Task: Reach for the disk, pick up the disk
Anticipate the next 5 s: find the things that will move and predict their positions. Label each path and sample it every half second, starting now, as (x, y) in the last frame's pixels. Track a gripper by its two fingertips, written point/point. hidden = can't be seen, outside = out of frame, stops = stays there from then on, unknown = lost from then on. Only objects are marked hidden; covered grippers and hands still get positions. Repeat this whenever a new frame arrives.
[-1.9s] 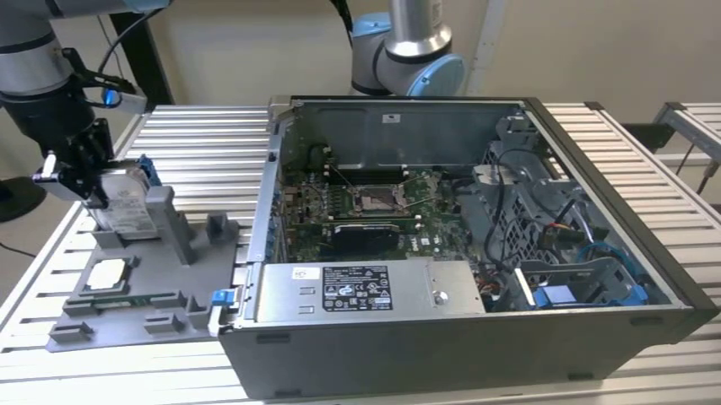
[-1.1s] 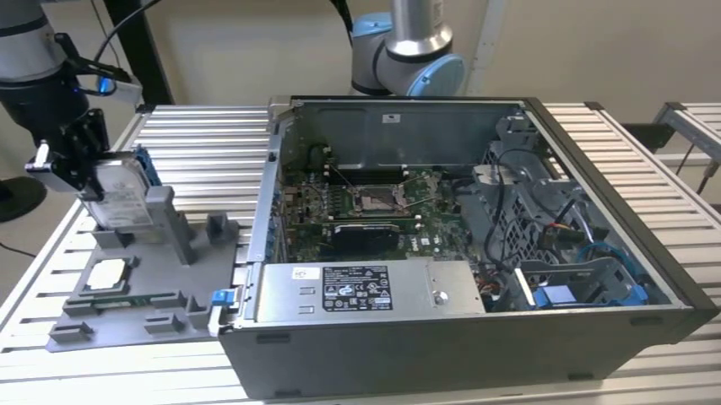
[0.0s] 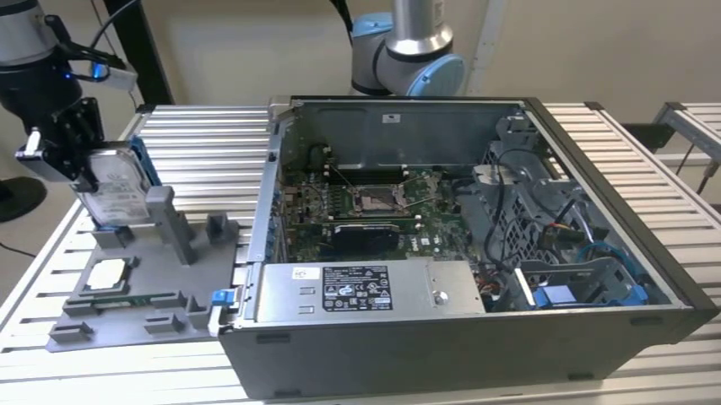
hard disk in blue caddy: (122, 186) (119, 181) (117, 176) (115, 171) (113, 166) (110, 162) (108, 158) (106, 153) (103, 149) (101, 144) (99, 139)
gripper: (95, 185)/(95, 185) (92, 181)/(92, 181) (89, 176)/(89, 176) (87, 171)/(87, 171) (84, 166)/(84, 166) (81, 162)/(81, 162) (78, 157)/(78, 157) (76, 153)/(76, 153) (73, 149)/(73, 149) (70, 144)/(70, 144) (67, 138)/(67, 138)

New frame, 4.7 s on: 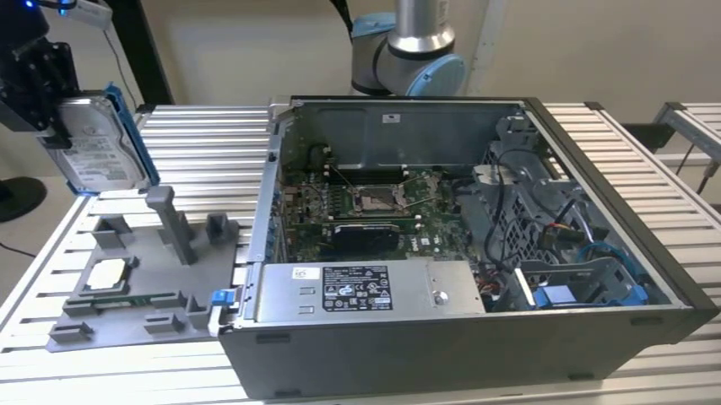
hard disk in blue caddy: (100, 142) (98, 137) (95, 131) (94, 126) (91, 122) (89, 119) (87, 116) (85, 113) (82, 108) (78, 101) (74, 94)
gripper: (69, 142)/(69, 142) (66, 136)/(66, 136) (62, 130)/(62, 130) (60, 126)/(60, 126) (58, 122)/(58, 122) (56, 119)/(56, 119) (54, 116)/(54, 116) (52, 112)/(52, 112) (49, 108)/(49, 108) (45, 102)/(45, 102) (41, 95)/(41, 95)

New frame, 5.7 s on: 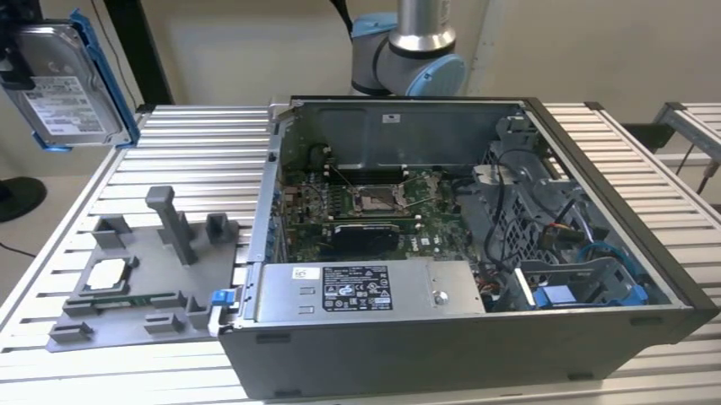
hard disk in blue caddy: (69, 83) (65, 77) (61, 70) (56, 64) (52, 56) (48, 52) (48, 52) (49, 52) (53, 52) (60, 52) (70, 52)
gripper: (35, 85)/(35, 85) (30, 77)/(30, 77) (25, 69)/(25, 69) (21, 60)/(21, 60) (15, 52)/(15, 52) (13, 47)/(13, 47) (13, 47)/(13, 47) (13, 47)/(13, 47) (19, 47)/(19, 47) (28, 47)/(28, 47) (38, 47)/(38, 47)

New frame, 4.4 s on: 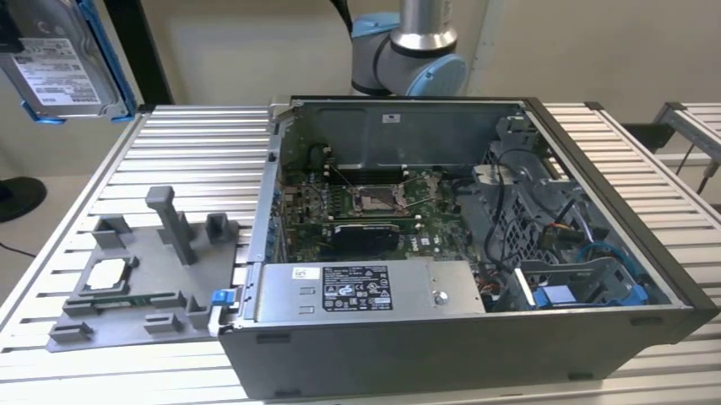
hard disk in blue caddy: (59, 52) (68, 52) (77, 52) (88, 52) (98, 52) (108, 52) (119, 52) (128, 52) (138, 52) (149, 52) (160, 52)
gripper: (26, 47)/(26, 47) (36, 47)/(36, 47) (45, 47)/(45, 47) (55, 47)/(55, 47) (67, 47)/(67, 47) (78, 47)/(78, 47) (90, 47)/(90, 47) (101, 47)/(101, 47) (113, 47)/(113, 47) (125, 47)/(125, 47) (138, 47)/(138, 47)

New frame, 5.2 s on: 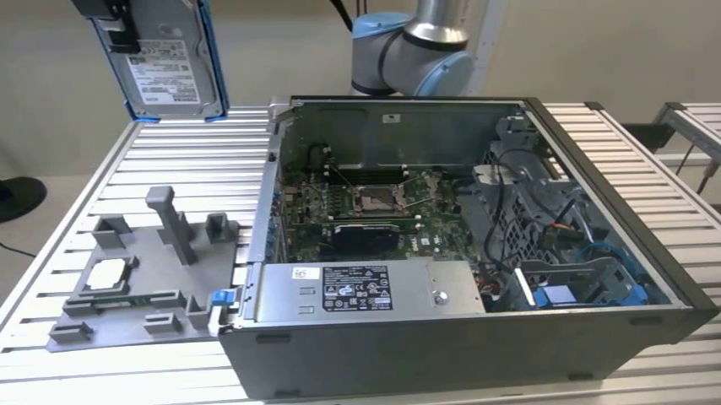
hard disk in blue caddy: (164, 52) (176, 52) (188, 52) (199, 52) (210, 52) (221, 53) (232, 53) (245, 53) (258, 53) (272, 53) (284, 53)
gripper: (143, 47)/(143, 47) (155, 47)/(155, 47) (168, 47)/(168, 47) (181, 47)/(181, 47) (194, 48)/(194, 48) (207, 48)/(207, 48) (219, 48)/(219, 48) (232, 48)/(232, 48) (247, 48)/(247, 48) (262, 48)/(262, 48) (274, 48)/(274, 48)

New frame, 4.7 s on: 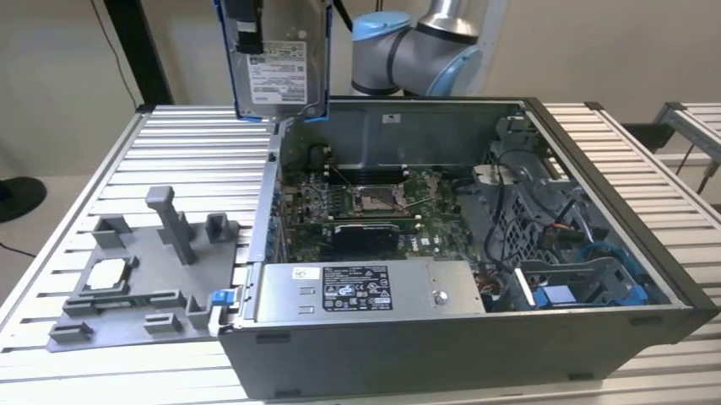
hard disk in blue caddy: (277, 53) (288, 53) (300, 53) (310, 53) (320, 54) (330, 55) (343, 55) (358, 55) (373, 55) (386, 55) (398, 56)
gripper: (266, 48)/(266, 48) (279, 48)/(279, 48) (291, 49)/(291, 49) (301, 49)/(301, 49) (310, 50)/(310, 50) (318, 51)/(318, 51) (332, 51)/(332, 51) (346, 51)/(346, 51) (360, 51)/(360, 51) (374, 52)/(374, 52) (387, 52)/(387, 52)

